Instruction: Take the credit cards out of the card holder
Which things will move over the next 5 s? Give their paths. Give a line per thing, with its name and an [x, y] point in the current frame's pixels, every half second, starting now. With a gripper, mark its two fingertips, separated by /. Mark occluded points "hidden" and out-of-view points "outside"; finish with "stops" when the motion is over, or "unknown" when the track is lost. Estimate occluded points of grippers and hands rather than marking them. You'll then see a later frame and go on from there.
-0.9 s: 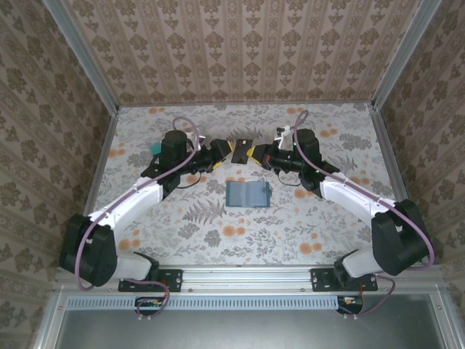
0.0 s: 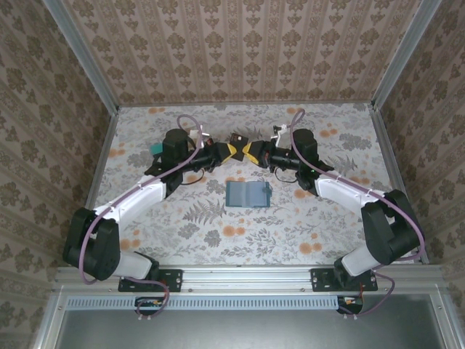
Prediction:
black credit card: [238, 147] [214, 157] [181, 152] [187, 139] [189, 145] [192, 151] [193, 154] stops
robot's left gripper: [234, 151]/[234, 151] [211, 162]/[211, 162] [177, 155]/[177, 155] [183, 146]/[183, 146] [188, 153]/[188, 153] [188, 152]/[188, 152] [188, 154]/[188, 155] [187, 153]/[188, 156] [185, 137]/[188, 142] [163, 131]/[174, 135] [124, 172]/[153, 169]
robot's right gripper: [244, 149]/[245, 152] [249, 159]/[260, 169] [254, 162]/[271, 172] [260, 162]/[277, 172] [260, 164]/[278, 174] [260, 164]/[278, 175] [259, 162]/[276, 174] [258, 163]/[275, 174] [259, 164]/[275, 175] [261, 171]/[282, 179] [309, 146]/[338, 154]

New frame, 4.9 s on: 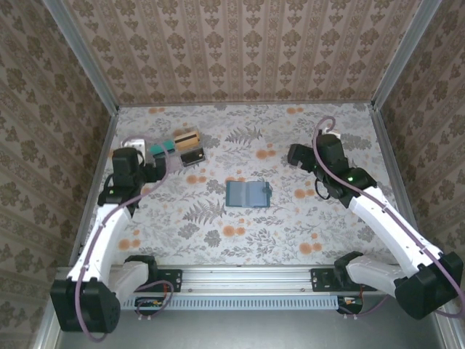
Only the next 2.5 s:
robot's left gripper: [129, 162]/[158, 161] [113, 196]/[139, 186] [121, 191]/[148, 183] [134, 173]/[160, 172] [141, 171]/[166, 171] [139, 164]/[164, 163]
robot's right gripper: [296, 150]/[323, 157] [335, 163]/[362, 172] [324, 164]/[350, 170] [317, 158]/[344, 161] [312, 161]/[337, 161] [312, 160]/[337, 160]

